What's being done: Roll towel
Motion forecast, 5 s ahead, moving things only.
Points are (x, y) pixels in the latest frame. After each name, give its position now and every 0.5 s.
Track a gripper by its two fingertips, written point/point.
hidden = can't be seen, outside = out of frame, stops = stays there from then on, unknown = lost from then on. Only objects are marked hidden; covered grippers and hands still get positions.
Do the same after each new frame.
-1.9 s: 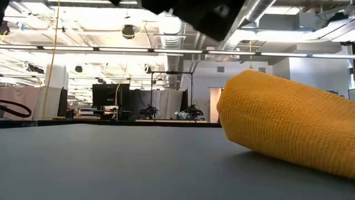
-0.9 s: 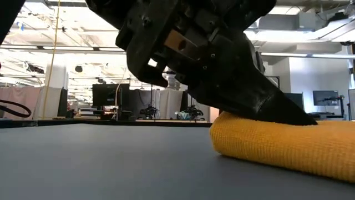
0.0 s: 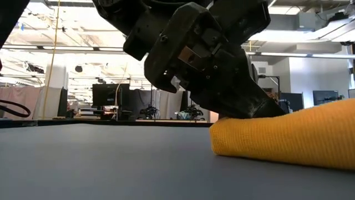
orange towel: (294, 138) (294, 134) (294, 133) (294, 134) (296, 134) (298, 129) (300, 127) (300, 131) (302, 135) (302, 133) (302, 138)
left gripper: (294, 126)/(288, 126) (281, 123)/(277, 123) (281, 121)/(276, 122) (281, 121)/(276, 122) (270, 119)/(264, 120) (275, 98)/(267, 103) (288, 88)/(281, 94) (293, 97)/(287, 101) (283, 122)/(278, 123) (279, 124)/(275, 124) (279, 124)/(275, 125)
right gripper: outside (341, 96)/(346, 98) (324, 78)/(330, 81) outside outside outside outside outside outside outside outside

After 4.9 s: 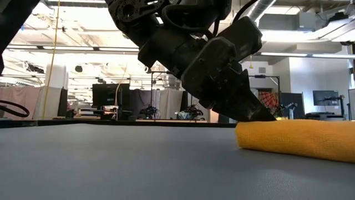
orange towel: (302, 138) (302, 135) (300, 135) (297, 133) (297, 133) (297, 132) (289, 125) (237, 102) (159, 59) (69, 38) (35, 81)
left gripper: (280, 124)/(275, 125) (278, 124)/(273, 125) (266, 122)/(261, 123) (287, 71)/(281, 74) (335, 59)/(328, 64) (354, 103)/(352, 102) (337, 154)/(327, 136) (258, 123)/(256, 108) (167, 72)/(169, 61) (81, 45)/(84, 35) (49, 89)/(51, 80)
right gripper: outside outside outside outside outside outside outside outside (332, 36)/(336, 38) (282, 36)/(287, 38) (240, 53)/(245, 55)

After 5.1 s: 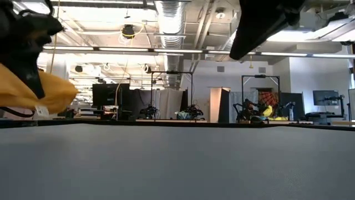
orange towel: (28, 90) (30, 113) (54, 110) (79, 107) (90, 122) (90, 127) (76, 132) (64, 133) (58, 115) (53, 90) (84, 105)
left gripper: (42, 98)/(44, 89) (47, 121)/(49, 111) (83, 109)/(81, 100) (103, 104)/(100, 97) (108, 96)/(102, 103) (74, 121)/(67, 121) (46, 129)/(39, 126) (32, 125)/(27, 122) (43, 93)/(37, 98) (59, 60)/(50, 72) (87, 84)/(75, 96)
right gripper: (231, 56)/(237, 58) (222, 66)/(227, 68) (219, 62)/(224, 64) (220, 63)/(226, 66) (227, 54)/(232, 56) (196, 55)/(245, 71) (136, 105)/(212, 102) (87, 129)/(161, 117) (76, 130)/(116, 117) (70, 106)/(91, 99) (114, 127)/(124, 123)

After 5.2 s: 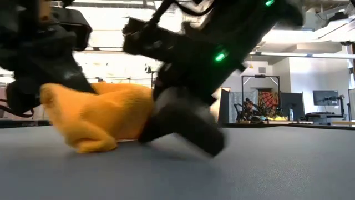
orange towel: (100, 115) (125, 113) (137, 112) (138, 113) (147, 120) (168, 123) (183, 123) (177, 124) (174, 123) stops
left gripper: (99, 98)/(86, 108) (124, 94)/(112, 106) (137, 94)/(124, 107) (138, 94)/(125, 107) (144, 102)/(132, 114) (166, 96)/(150, 108) (178, 88)/(160, 102) (159, 98)/(147, 111) (155, 82)/(147, 94) (156, 66)/(153, 80) (147, 75)/(146, 90)
right gripper: (140, 140)/(146, 137) (159, 145)/(164, 144) (133, 142)/(139, 142) (114, 137)/(121, 138) (159, 86)/(166, 88) (214, 69)/(219, 71) (238, 85)/(243, 87) (234, 82)/(239, 86) (232, 75)/(237, 77) (234, 79)/(239, 80) (234, 99)/(239, 101)

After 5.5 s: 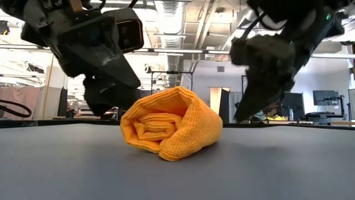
left gripper: (139, 84)/(140, 100) (134, 42)/(135, 54) (116, 36)/(118, 47) (98, 52)/(101, 62) (95, 65)/(98, 73) (94, 69)/(97, 77) stops
right gripper: (235, 119)/(239, 121) (235, 65)/(239, 68) (248, 55)/(251, 58) (261, 70)/(263, 73) (261, 77)/(264, 80) (263, 82)/(265, 85) (264, 86)/(267, 89) (266, 91)/(268, 93) stops

